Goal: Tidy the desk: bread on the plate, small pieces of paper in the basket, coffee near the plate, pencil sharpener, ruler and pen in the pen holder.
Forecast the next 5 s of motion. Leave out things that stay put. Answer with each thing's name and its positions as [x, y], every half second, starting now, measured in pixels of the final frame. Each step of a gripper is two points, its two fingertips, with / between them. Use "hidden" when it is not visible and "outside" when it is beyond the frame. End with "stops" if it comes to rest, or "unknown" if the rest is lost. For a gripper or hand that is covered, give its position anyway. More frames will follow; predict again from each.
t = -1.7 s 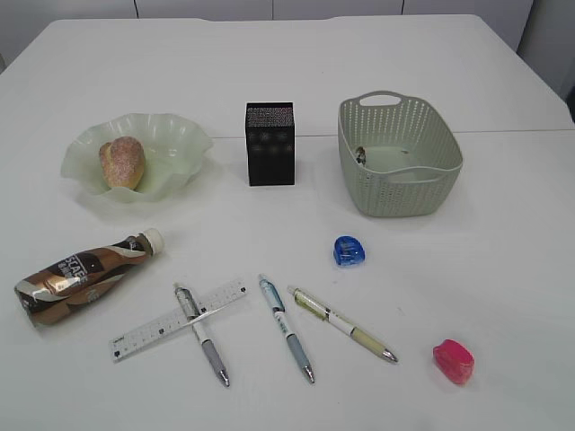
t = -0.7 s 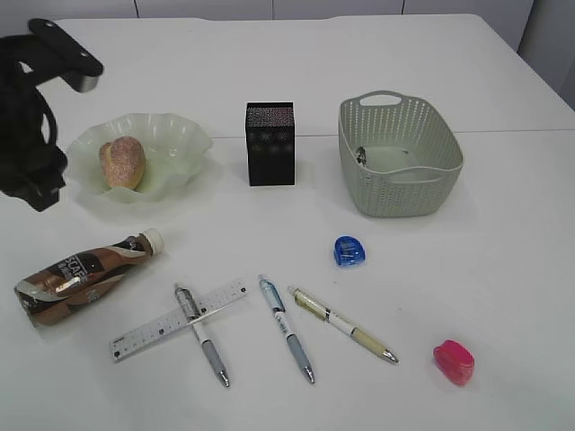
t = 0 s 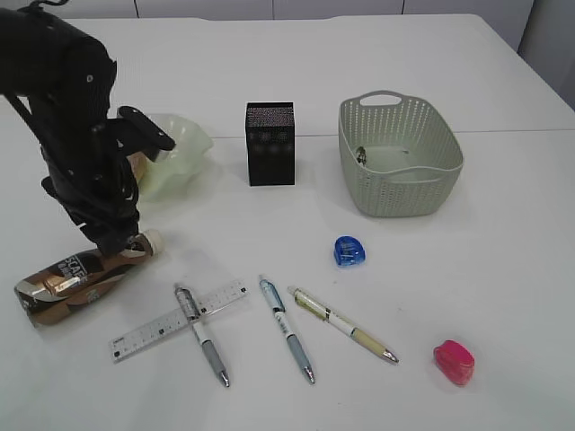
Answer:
brown coffee bottle: [86, 277] [86, 277] [87, 279] [88, 282] [83, 290] [81, 292] [86, 281] [69, 245] [33, 197] [8, 171] [13, 174]
robot's left gripper: [84, 217]/[110, 245] [97, 230]/[122, 256] [105, 246]/[128, 271] [98, 251]/[121, 274] [101, 270]/[121, 290] [103, 277]/[113, 287] [114, 251]/[126, 259] [98, 230]/[114, 232] [30, 153]/[48, 151] outside/[12, 136] outside

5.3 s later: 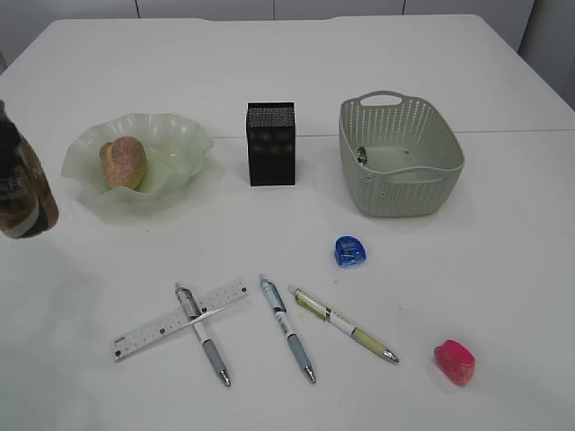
brown coffee bottle: [15, 175] [63, 198] [71, 219] [71, 216] [80, 207] [86, 212] [89, 213] [90, 211] [93, 205] stops
robot's left gripper: outside/[7, 130] [50, 164]/[66, 164] [64, 194]/[80, 194] [64, 191]/[80, 192] [79, 180]/[94, 182] [79, 179]/[94, 182] [83, 189]/[99, 191] [84, 185]/[101, 187] [89, 181]/[105, 184] stops

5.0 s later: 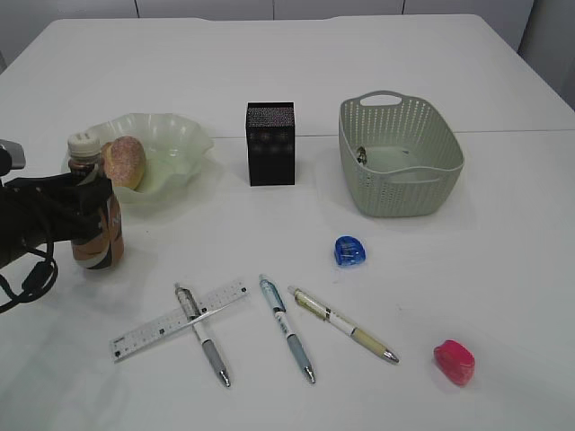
robot's left gripper: [86, 180]/[109, 184] [84, 179]/[111, 185] [80, 171]/[113, 177] [69, 147]/[104, 153] [46, 105]/[84, 112] outside/[33, 113] outside outside outside stops
robot's right gripper: outside outside outside outside outside outside outside outside [555, 264]/outside [494, 320]/[535, 310] [462, 350]/[492, 330]

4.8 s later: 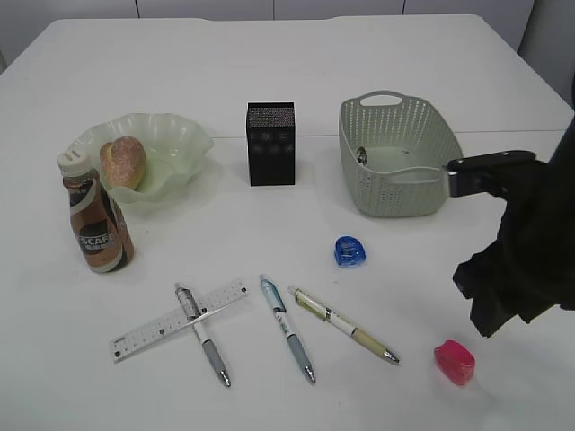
pink pencil sharpener: [454, 362] [454, 362] [454, 362] [454, 362] [454, 362] [454, 362] [454, 362] [454, 362] [459, 364] [454, 329] [407, 227]
robot's right gripper: [484, 331]/[520, 318] [449, 349]/[477, 326] [447, 364]/[473, 341] [440, 372]/[466, 349] [441, 379]/[467, 356] [445, 388]/[471, 365] [446, 389]/[472, 366] [440, 383]/[466, 361] [448, 377]/[459, 367] [454, 353]/[466, 344] [385, 244]/[401, 240]

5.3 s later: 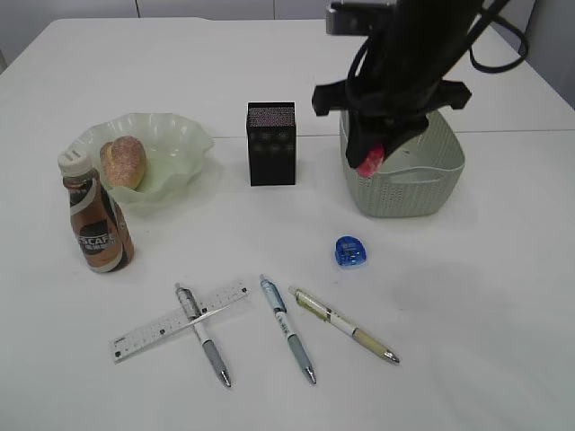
pink pencil sharpener: [368, 157] [329, 73] [301, 58] [287, 67] [278, 68] hidden hidden hidden hidden hidden hidden
robot's right gripper: [357, 168]/[373, 167] [311, 47]/[326, 47] [284, 57]/[298, 57] [272, 63]/[285, 62] [269, 66]/[281, 66] [265, 63]/[278, 63] [263, 67]/[275, 67] [264, 89]/[275, 88] [264, 98]/[276, 97] [265, 101]/[276, 100] [265, 113]/[277, 112]

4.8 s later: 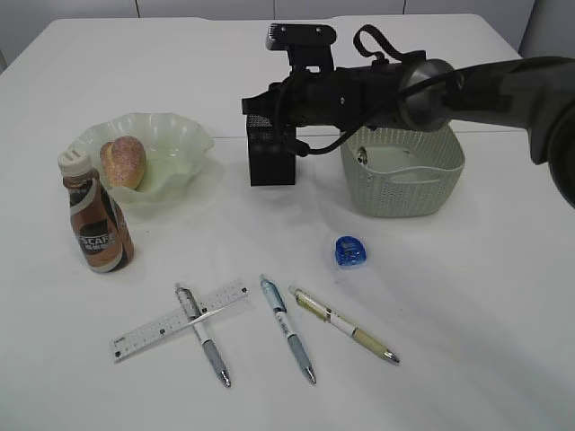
robot's right gripper: [265, 107]/[276, 106] [265, 113]/[277, 112] [264, 113]/[278, 112] [263, 113]/[279, 111] [262, 104]/[280, 102] [293, 101]/[312, 96] [348, 159]/[369, 153] [348, 180]/[369, 173] [339, 226]/[359, 220] [326, 232]/[363, 223] [329, 241]/[366, 230]

